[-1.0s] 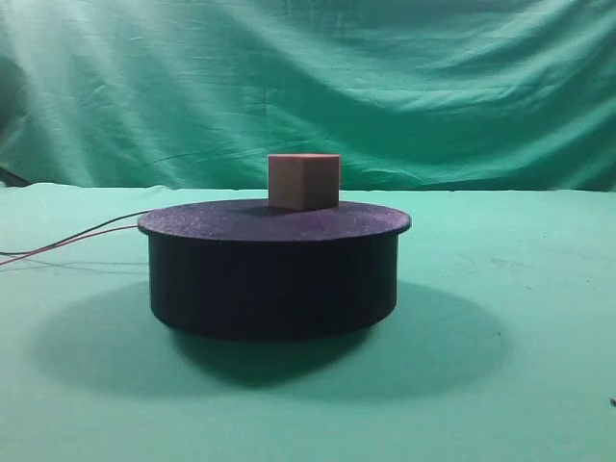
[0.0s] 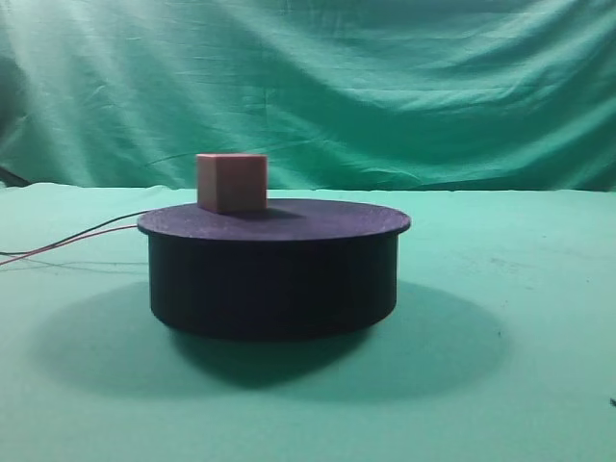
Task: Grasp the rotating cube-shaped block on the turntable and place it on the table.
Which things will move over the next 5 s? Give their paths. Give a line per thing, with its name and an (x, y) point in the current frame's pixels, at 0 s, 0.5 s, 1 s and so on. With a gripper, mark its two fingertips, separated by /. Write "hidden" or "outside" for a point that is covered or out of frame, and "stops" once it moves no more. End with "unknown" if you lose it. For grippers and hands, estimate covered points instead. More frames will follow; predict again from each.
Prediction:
pink cube block: (232, 183) (213, 186) (231, 190) (267, 192) (317, 192) (340, 188) (341, 160) (401, 101) (557, 196) (555, 239) (552, 281)
black round turntable: (273, 269) (273, 269) (273, 269) (273, 269) (273, 269) (273, 269) (262, 271) (253, 272) stops
black robot gripper: outside outside outside outside (446, 79)/(474, 90) (281, 134)/(397, 156) (300, 173)/(381, 180) (361, 119)/(432, 126) (513, 214)/(587, 208) outside outside

